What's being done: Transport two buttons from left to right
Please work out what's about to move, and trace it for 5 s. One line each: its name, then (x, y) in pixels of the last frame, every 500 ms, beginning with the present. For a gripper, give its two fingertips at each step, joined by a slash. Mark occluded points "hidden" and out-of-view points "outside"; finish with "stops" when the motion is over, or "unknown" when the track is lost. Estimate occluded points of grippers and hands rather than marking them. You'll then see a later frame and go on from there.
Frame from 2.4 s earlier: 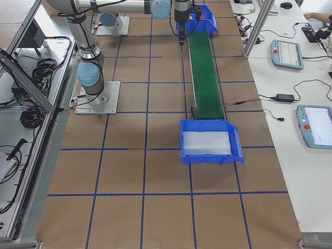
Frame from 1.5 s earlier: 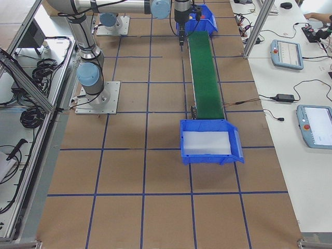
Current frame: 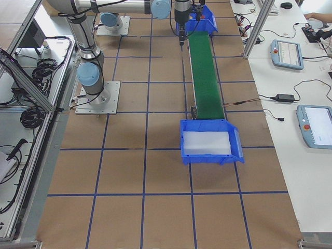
robot's left gripper: (200, 6)/(201, 12) (202, 12)/(203, 18) (202, 16)/(203, 22) (201, 17)/(202, 23) (200, 20)/(201, 23) (202, 16)/(203, 18) (198, 2)/(199, 5) (196, 5)/(197, 7) (199, 21)/(200, 24) (200, 31)/(202, 33) (200, 33)/(202, 35)

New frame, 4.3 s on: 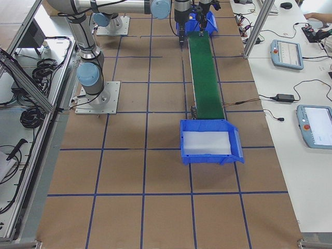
red push button: (201, 31) (201, 33) (201, 34) (201, 36) (201, 37) (201, 38) (201, 39) (202, 41) (202, 42) (202, 43) (202, 45)
robot's left gripper: (200, 28)/(201, 31) (200, 32)/(202, 35) (200, 33)/(201, 36) (199, 28)/(203, 34) (203, 12)/(206, 18) (200, 4)/(202, 10) (194, 11)/(196, 15) (190, 15)/(193, 19) (188, 18)/(191, 22) stops

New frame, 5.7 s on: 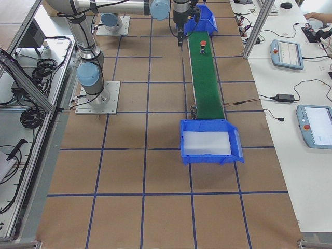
red push button: (203, 47) (203, 48) (203, 50) (203, 51) (203, 53) (204, 54) (204, 55) (204, 56) (205, 58) stops
robot's left gripper: (190, 20)/(191, 22) (191, 12)/(193, 14) (192, 4)/(193, 6) (197, 9)/(198, 11) (200, 21)/(202, 23) (202, 27)/(204, 29) (203, 28)/(205, 30) (202, 21)/(206, 26) (194, 4)/(196, 10) outside outside
robot's right gripper: (180, 36)/(180, 46) (180, 37)/(180, 47) (180, 37)/(180, 47) (180, 38)/(181, 47) (182, 38)/(183, 47) (182, 38)/(183, 48) (182, 38)/(183, 48) (182, 38)/(182, 48) (183, 38)/(184, 48) (192, 43)/(193, 54) (212, 65)/(212, 76)

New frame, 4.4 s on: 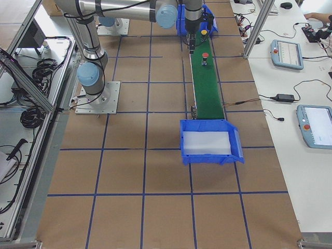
robot's right gripper: (191, 42)/(191, 53) (211, 62)/(211, 73) (213, 77)/(214, 89) (210, 81)/(212, 93) (210, 82)/(213, 93) (211, 81)/(213, 93) (211, 81)/(213, 93) (211, 81)/(213, 93) (210, 80)/(213, 92) (207, 78)/(214, 89) (206, 81)/(218, 88)

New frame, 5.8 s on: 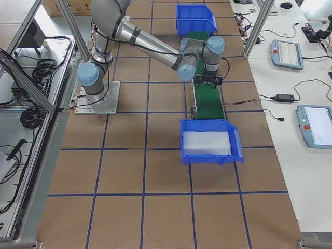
red push button: hidden hidden (208, 83) (208, 84) (208, 86) (209, 88) (209, 89) (210, 90) (210, 91) (214, 100) (217, 110)
robot's right gripper: (199, 88)/(214, 89) (198, 86)/(212, 86) (199, 88)/(214, 87) (204, 89)/(219, 88) (204, 89)/(219, 89) (203, 89)/(218, 89) (203, 89)/(217, 89) (203, 90)/(217, 90) (206, 92)/(215, 92) (209, 92)/(214, 92) (217, 102)/(224, 103)

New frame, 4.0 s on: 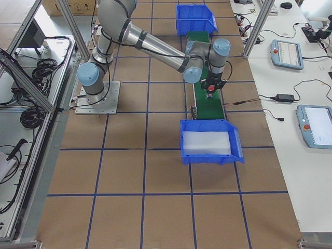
red push button: (210, 91) (214, 101) (218, 110) (219, 120) (214, 133) (208, 146) stops
robot's right gripper: (206, 92)/(215, 92) (209, 92)/(215, 92) (217, 103)/(224, 103) (217, 126)/(224, 126) (210, 144)/(217, 144) (204, 148)/(211, 148) (201, 148)/(213, 147) (202, 135)/(220, 134) (210, 108)/(227, 104) (206, 97)/(222, 96) (202, 97)/(217, 97)

